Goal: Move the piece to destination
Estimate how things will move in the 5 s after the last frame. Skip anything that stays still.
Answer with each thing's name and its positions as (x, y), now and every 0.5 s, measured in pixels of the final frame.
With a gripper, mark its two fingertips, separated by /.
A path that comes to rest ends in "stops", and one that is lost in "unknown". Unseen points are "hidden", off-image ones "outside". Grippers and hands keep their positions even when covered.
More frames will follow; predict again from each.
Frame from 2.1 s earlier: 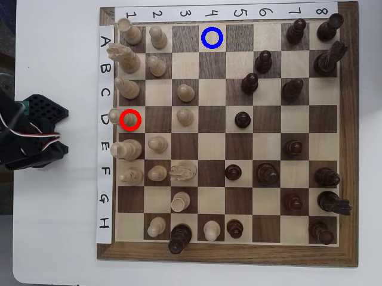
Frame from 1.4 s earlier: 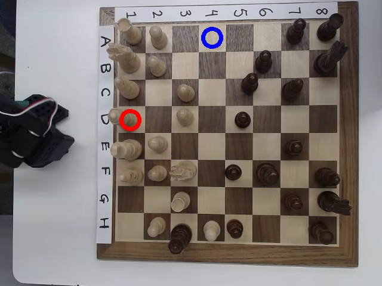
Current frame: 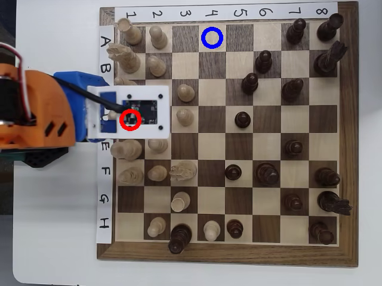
gripper: (128, 108)/(128, 116) (124, 106)/(123, 118) (119, 103)/(119, 120) (117, 105)/(116, 125) (113, 107)/(112, 126) (113, 103)/(113, 122) (117, 103)/(117, 120) (119, 103)/(120, 119) (120, 105)/(120, 115) (121, 108)/(121, 116) (117, 109)/(116, 117)

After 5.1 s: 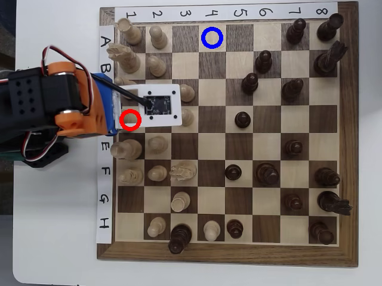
light wooden chess queen: (125, 119) (125, 117) (131, 112) (147, 93) (166, 70) (184, 53) (201, 39) (210, 34) (210, 35) (211, 31) (211, 28)
gripper: (116, 109)/(116, 117) (119, 106)/(118, 114) (125, 102)/(125, 111) (134, 92)/(135, 101) (147, 60)/(148, 71) (184, 31)/(186, 41) (198, 19)/(200, 28) (203, 21)/(206, 29) (203, 20)/(206, 27) (204, 14)/(207, 22) (204, 10)/(207, 18)

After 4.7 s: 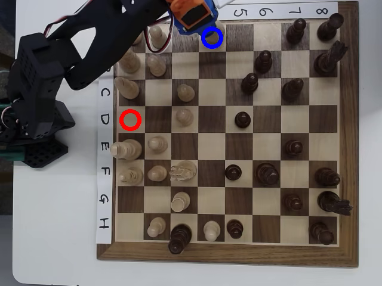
gripper: (204, 10)/(207, 18) (205, 11)/(207, 19) (205, 19)/(207, 27) (205, 20)/(208, 29) (211, 13)/(217, 32) outside/(211, 4) outside (159, 75)/(163, 82) (82, 243)/(82, 244) outside outside

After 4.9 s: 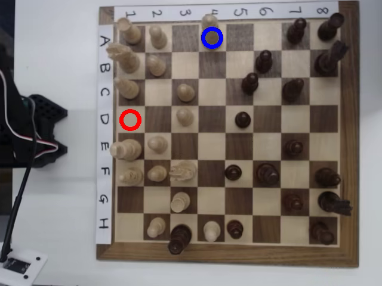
gripper: outside (3, 271)/(3, 272) (25, 245)/(25, 246) (29, 234)/(29, 235) stops

